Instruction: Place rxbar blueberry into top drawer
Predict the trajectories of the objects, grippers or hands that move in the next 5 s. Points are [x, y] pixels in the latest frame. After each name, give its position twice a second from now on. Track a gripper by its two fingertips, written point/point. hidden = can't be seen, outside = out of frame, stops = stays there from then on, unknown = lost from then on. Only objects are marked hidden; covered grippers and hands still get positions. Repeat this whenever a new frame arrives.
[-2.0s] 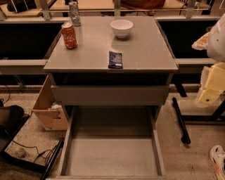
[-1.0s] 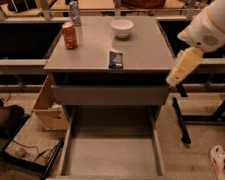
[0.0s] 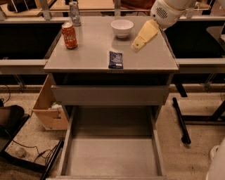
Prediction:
dark blue rxbar snack bar: [116, 60] [116, 60] [116, 60] [116, 60] [116, 60] [116, 60] [116, 60] [116, 60] [116, 60] [116, 60] [120, 60]
robot gripper: [134, 50]/[160, 27] [128, 49]/[157, 29] [116, 49]/[147, 35] [108, 51]/[141, 42] [103, 55]/[137, 48] [101, 60]/[136, 53] [99, 65]/[135, 54] [101, 65]/[134, 55] [102, 65]/[133, 55] [102, 65]/[133, 55] [110, 62]/[131, 54]

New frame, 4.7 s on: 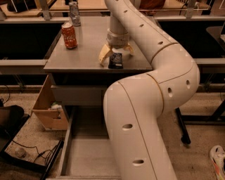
dark blue rxbar snack bar: [116, 60] [123, 60] [125, 60] [125, 60] [131, 56] [139, 52] [146, 52] [141, 58] [135, 81] [130, 102] [126, 115]
robot gripper: [102, 65]/[133, 55] [113, 61]/[130, 54] [117, 59]/[130, 54] [118, 60]/[129, 55] [123, 54]/[135, 50] [131, 48]/[143, 45] [138, 47]/[149, 44] [134, 54]/[145, 51] [128, 74]/[139, 71] [124, 95]/[134, 93] [121, 109]/[130, 107]

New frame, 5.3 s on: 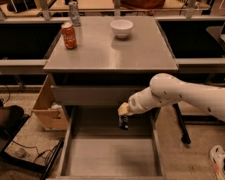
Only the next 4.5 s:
dark blue rxbar snack bar: [123, 122] [123, 125] [121, 135] [122, 140] [122, 141] [117, 142] [110, 143] stops
robot gripper: [120, 115]/[128, 114] [119, 118]/[127, 117] [118, 128]/[125, 128] [118, 134]/[126, 133] [118, 134]/[126, 134] [113, 133]/[126, 134] [108, 132]/[130, 134] [105, 130]/[135, 129] [103, 127]/[135, 120] [101, 124]/[135, 115]

